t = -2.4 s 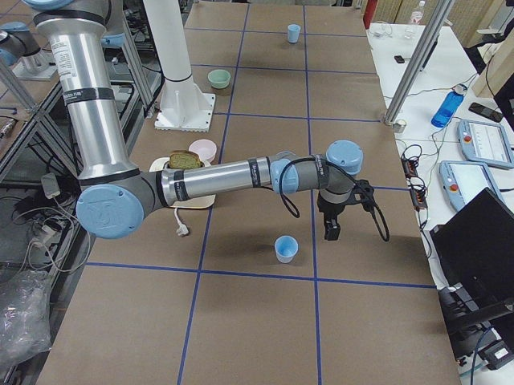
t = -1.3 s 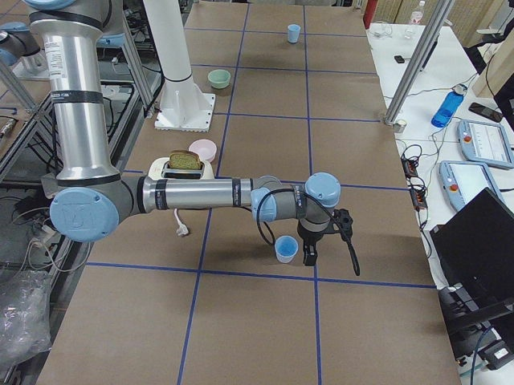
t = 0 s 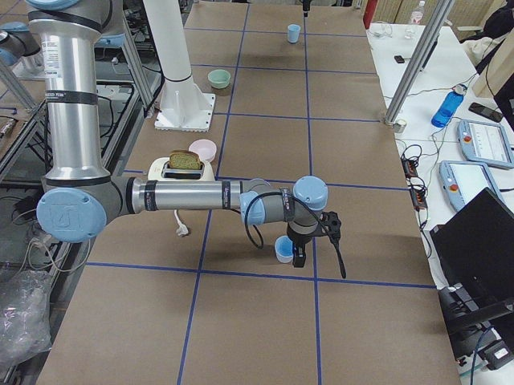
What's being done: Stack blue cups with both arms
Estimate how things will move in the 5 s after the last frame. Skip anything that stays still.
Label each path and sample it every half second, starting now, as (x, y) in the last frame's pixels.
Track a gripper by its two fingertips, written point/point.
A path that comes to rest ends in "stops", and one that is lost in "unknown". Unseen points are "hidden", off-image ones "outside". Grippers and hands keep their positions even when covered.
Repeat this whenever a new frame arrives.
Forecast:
light blue cup: (294, 33) (294, 33) (294, 33) (294, 33) (294, 33) (294, 33) (295, 35) (297, 37) (298, 38) (295, 46) (291, 53)
robot's left gripper: (306, 13)/(304, 19) (302, 18)/(300, 24) (299, 21)/(297, 27) (297, 24)/(295, 29) (297, 26)/(294, 31) (296, 30)/(295, 31) (297, 29)/(297, 30) (301, 24)/(301, 24) (298, 33)/(298, 33) (294, 44)/(294, 44) (290, 53)/(290, 53)
robot's right gripper: (294, 237)/(296, 263) (293, 237)/(295, 263) (293, 237)/(295, 263) (294, 237)/(295, 263) (294, 236)/(296, 262) (294, 236)/(296, 262) (293, 236)/(295, 262) (292, 240)/(294, 265) (293, 244)/(295, 268) (289, 246)/(291, 271) (285, 248)/(287, 273)

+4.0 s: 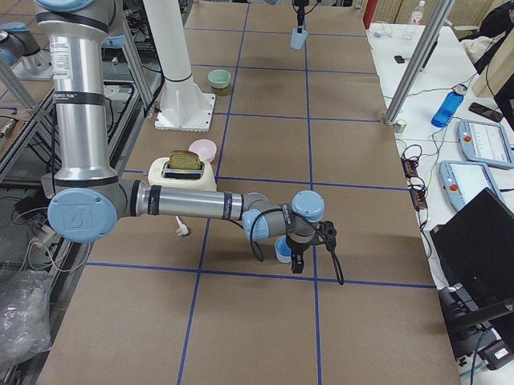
light blue cup: (286, 249) (286, 249) (286, 249) (286, 249) (287, 250) (293, 243) (304, 230) (313, 216) (319, 200) (325, 184) (327, 169)
light blue cup: (298, 38) (295, 46) (291, 54) (288, 61) (282, 73) (278, 83) (276, 93) (274, 100) (272, 103) (271, 106) (270, 107)
robot's left gripper: (298, 34)/(298, 34) (294, 44)/(294, 45) (290, 53)/(290, 53) (287, 58)/(287, 58) (282, 67)/(282, 67) (277, 80)/(277, 80) (275, 90)/(275, 90) (273, 98)/(273, 98) (273, 100)/(273, 101) stops
robot's right gripper: (293, 244)/(295, 268) (289, 246)/(291, 271) (285, 248)/(287, 273) (284, 249)/(285, 273) (286, 258)/(286, 263) (292, 254)/(292, 256) (305, 243)/(305, 244) (321, 209)/(321, 210) (329, 188)/(329, 189) (330, 184)/(330, 185) (331, 177)/(331, 178)

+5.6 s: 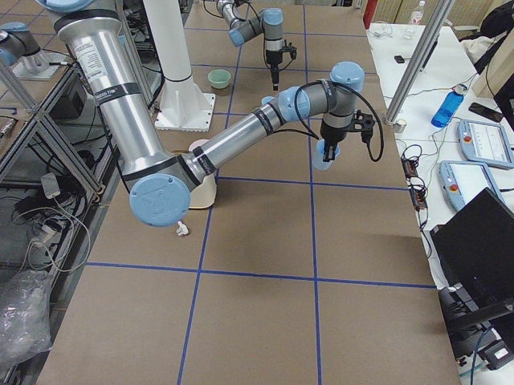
light blue cup: (325, 155) (316, 132) (306, 109) (295, 92) (286, 85) (282, 83) (279, 87) (277, 89) (275, 90) (273, 91) (271, 93)
robot's left gripper: (273, 85)/(275, 92) (285, 66)/(285, 73) (296, 47)/(294, 53) (299, 35)/(296, 41) (299, 28)/(296, 34) (297, 27)/(294, 32) (297, 26)/(295, 31) (296, 18)/(294, 22) (296, 7)/(294, 12) outside/(296, 4) outside
robot's right gripper: (326, 160)/(326, 161) (316, 133)/(316, 134) (306, 110)/(305, 110) (292, 94)/(292, 95) (282, 87)/(282, 88) (280, 86)/(279, 87) (278, 90)/(278, 91) (275, 92)/(275, 92) (274, 92)/(274, 92) (272, 93)/(272, 94) (269, 95)/(269, 95)

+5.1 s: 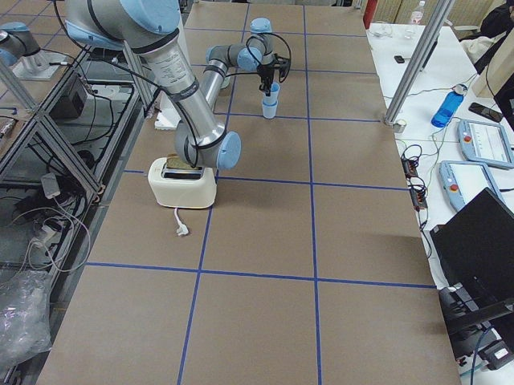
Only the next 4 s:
light blue cup: (271, 94) (270, 94) (270, 95) (270, 97) (270, 100) stops
robot's right gripper: (269, 96)/(268, 96) (268, 96)/(267, 97) (268, 96)/(267, 97) (269, 95)/(267, 99) (280, 86)/(274, 100) (299, 94)/(296, 110) (318, 128)/(319, 146) (323, 182)/(327, 205) (321, 210)/(325, 235)

